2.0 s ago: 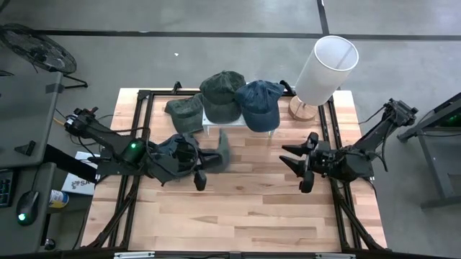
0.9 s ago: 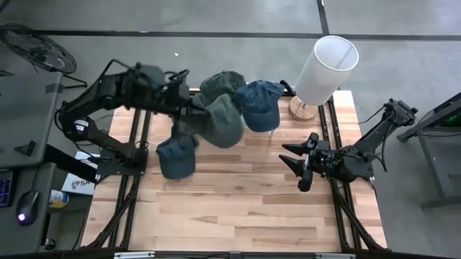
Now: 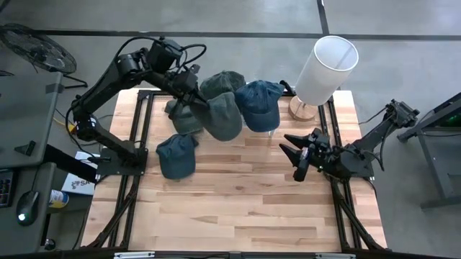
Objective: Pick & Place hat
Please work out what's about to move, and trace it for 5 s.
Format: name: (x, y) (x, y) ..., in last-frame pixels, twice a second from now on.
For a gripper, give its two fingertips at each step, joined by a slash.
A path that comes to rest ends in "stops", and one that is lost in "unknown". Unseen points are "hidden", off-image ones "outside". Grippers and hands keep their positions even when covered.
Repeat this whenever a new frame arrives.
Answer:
gray-green baseball cap: (218, 116) (220, 105) (221, 99) (222, 98) (222, 97) (223, 95) stops
robot's left gripper: (209, 104)/(209, 105) (212, 95)/(212, 95) (211, 76)/(211, 77) (215, 75)/(215, 76) (219, 76)/(219, 77) (222, 73)/(222, 73) (224, 67)/(224, 68) (225, 70)/(225, 72) (224, 67)/(225, 73) (215, 58)/(217, 69) (188, 73)/(193, 84)
robot's right gripper: (280, 145)/(284, 137) (274, 141)/(279, 133) (269, 142)/(274, 134) (269, 141)/(274, 134) (269, 141)/(274, 134) (269, 141)/(274, 134) (269, 141)/(274, 134) (269, 142)/(274, 134) (269, 142)/(274, 134) (267, 144)/(272, 137) (266, 147)/(271, 139)

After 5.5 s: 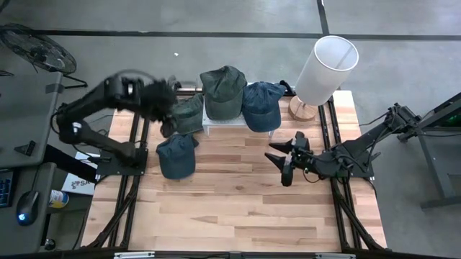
dark blue baseball cap: (177, 155) (177, 155) (177, 155) (177, 155) (176, 154) (175, 152) (189, 163) (215, 173) (233, 154) (241, 145) (240, 133)
robot's left gripper: (171, 114)/(178, 124) (174, 158)/(183, 166) (182, 176)/(188, 185) (178, 171)/(183, 182) (177, 167)/(181, 178) (177, 172)/(177, 172) (182, 177)/(182, 177) (194, 180)/(194, 180) (209, 168)/(209, 168) (217, 161)/(217, 161) (215, 153)/(215, 153)
robot's right gripper: (265, 154)/(268, 145) (264, 162)/(266, 152) (264, 167)/(266, 157) (264, 167)/(266, 157) (264, 167)/(266, 157) (264, 167)/(267, 158) (264, 167)/(267, 158) (264, 171)/(265, 162) (262, 166)/(263, 157) (271, 139)/(271, 132) (294, 127)/(294, 120)

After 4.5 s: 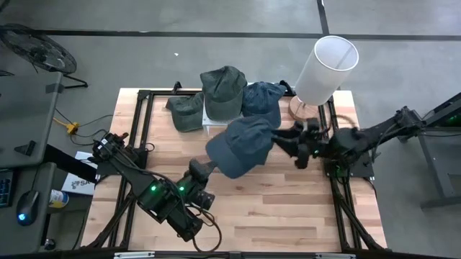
dark blue baseball cap: (241, 145) (240, 133) (240, 134) (240, 134) (240, 135) (241, 135) (249, 137) (258, 143) (267, 149) (274, 150) (269, 136)
robot's left gripper: (217, 161)/(217, 161) (215, 153)/(215, 153) (216, 154)/(216, 154) (216, 154)/(216, 154) (216, 154)/(216, 154) (216, 154)/(216, 154) (222, 161)/(220, 162) (221, 157)/(223, 166) (218, 141)/(222, 152) (243, 132)/(244, 144) (242, 124)/(243, 137)
robot's right gripper: (271, 139)/(271, 132) (294, 127)/(294, 120) (283, 121)/(285, 111) (270, 118)/(269, 109) (268, 119)/(264, 112) (266, 113)/(266, 113) (269, 112)/(269, 111) (273, 112)/(273, 111) (281, 116)/(280, 115) (274, 138)/(274, 137) (267, 137)/(267, 135)

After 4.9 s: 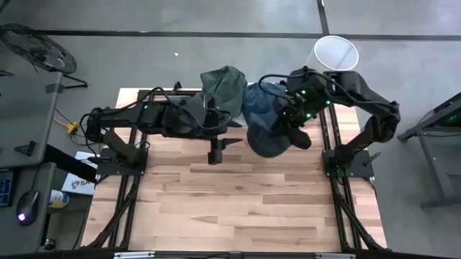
dark blue baseball cap: (270, 135) (262, 140) (259, 140) (260, 149) (260, 149) (257, 151) (246, 141) (250, 135) (250, 128) (247, 121) (247, 116)
robot's left gripper: (242, 126)/(243, 138) (244, 115)/(245, 127) (251, 126)/(249, 138) (252, 132)/(250, 143) (252, 137)/(252, 138) (249, 138)/(248, 138) (244, 134)/(244, 134) (245, 122)/(245, 122) (244, 111)/(244, 111) (243, 106)/(243, 106) (244, 103)/(244, 103)
robot's right gripper: (268, 137)/(268, 135) (262, 140)/(261, 139) (258, 139)/(258, 138) (257, 141)/(256, 140) (257, 139)/(256, 138) (256, 138)/(256, 133) (265, 129)/(265, 124) (265, 119)/(268, 115) (256, 131)/(260, 125) (255, 127)/(266, 118) (250, 119)/(261, 111)

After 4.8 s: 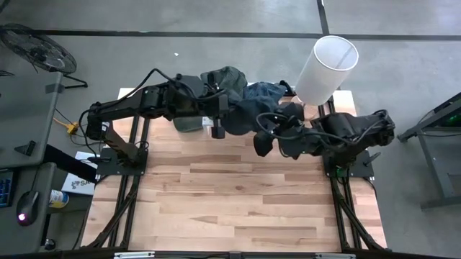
dark blue baseball cap: (247, 116) (246, 117) (246, 118) (251, 117) (261, 112) (264, 106) (262, 103) (261, 102) stops
robot's left gripper: (243, 103)/(243, 103) (244, 103)/(244, 103) (245, 106)/(245, 106) (243, 103)/(243, 112) (216, 80)/(220, 95) (206, 83)/(210, 98) (204, 84)/(207, 99) stops
robot's right gripper: (252, 122)/(263, 115) (249, 116)/(259, 110) (253, 111)/(253, 111) (255, 112)/(255, 112) (272, 101)/(272, 101) (275, 91)/(275, 91) (266, 90)/(266, 90) (262, 89)/(262, 89) (261, 86)/(261, 86) (259, 85)/(259, 85) (255, 85)/(258, 83)

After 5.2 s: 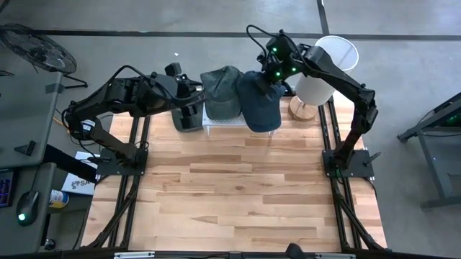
robot's left gripper: (202, 84)/(207, 98) (202, 83)/(207, 97) (201, 82)/(206, 96) (200, 81)/(205, 95) (200, 81)/(206, 94) (189, 78)/(196, 90) (183, 97)/(189, 108) (178, 106)/(185, 113) (168, 97)/(177, 98) (173, 98)/(181, 99) (172, 99)/(180, 101)
robot's right gripper: (251, 84)/(255, 80) (249, 81)/(253, 77) (249, 79)/(253, 74) (251, 77)/(256, 70) (252, 70)/(258, 63) (256, 54)/(262, 45) (263, 59)/(267, 48) (264, 78)/(266, 65) (262, 86)/(265, 73) (262, 84)/(267, 72) (263, 82)/(268, 71)

